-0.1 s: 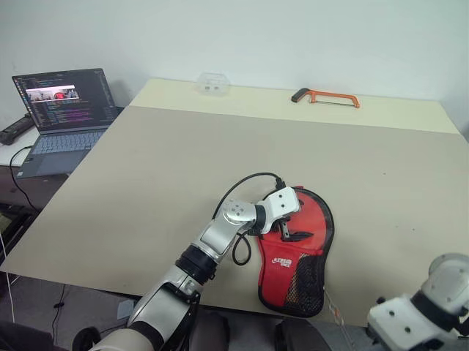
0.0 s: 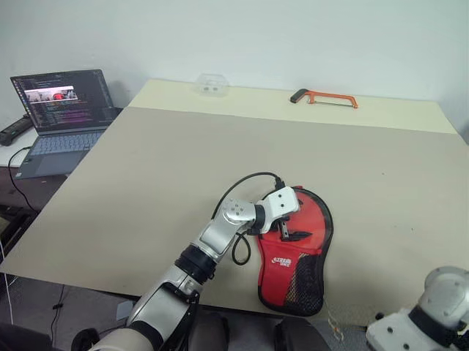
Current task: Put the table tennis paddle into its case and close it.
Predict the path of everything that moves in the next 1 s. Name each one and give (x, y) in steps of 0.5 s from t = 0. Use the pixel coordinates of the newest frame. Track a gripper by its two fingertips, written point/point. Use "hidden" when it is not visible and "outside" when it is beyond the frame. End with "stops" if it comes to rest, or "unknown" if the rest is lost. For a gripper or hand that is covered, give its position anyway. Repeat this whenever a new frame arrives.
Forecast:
zipper pull cord: (335, 329) (327, 321) (328, 285)
right gripper: outside (340, 328)/(341, 322) (340, 281)/(342, 276)

